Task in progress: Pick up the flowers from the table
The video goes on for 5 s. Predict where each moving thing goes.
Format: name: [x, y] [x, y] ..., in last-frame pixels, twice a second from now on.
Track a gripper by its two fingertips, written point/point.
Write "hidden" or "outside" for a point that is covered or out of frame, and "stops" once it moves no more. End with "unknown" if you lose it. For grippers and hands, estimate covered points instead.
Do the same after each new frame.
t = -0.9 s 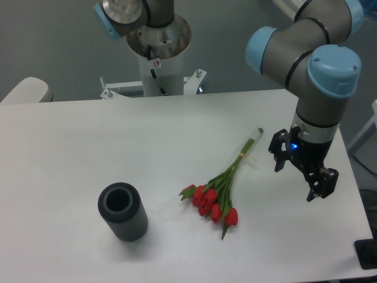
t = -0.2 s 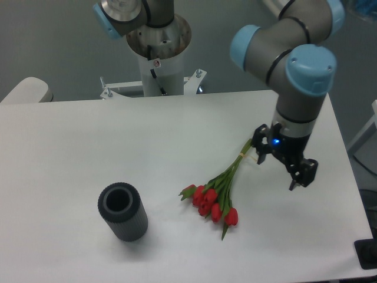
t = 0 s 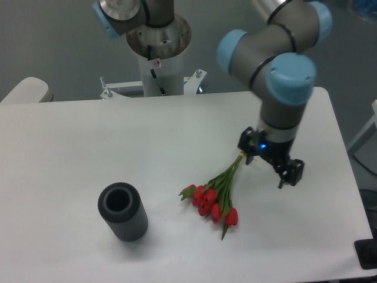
gripper: [280, 185]/[250, 163] [259, 181]/[228, 166] [245, 177]/[218, 162] [238, 178]/[212, 162] [233, 182]/[208, 168] [235, 185]/[210, 171] [234, 186]/[209, 171] [232, 186]/[208, 172] [227, 186]/[215, 179] [228, 187]/[219, 182] [234, 190]/[225, 185]

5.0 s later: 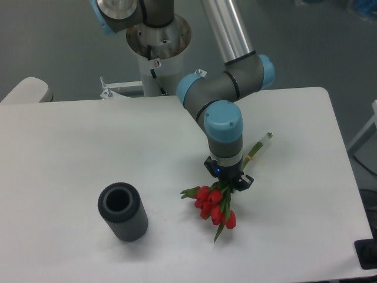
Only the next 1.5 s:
red tulip bouquet: [223, 193] [221, 201] [219, 209] [217, 213]
gripper: [234, 190]/[225, 185] [237, 203]/[226, 197] [234, 216]/[221, 209] [228, 220]/[215, 211]

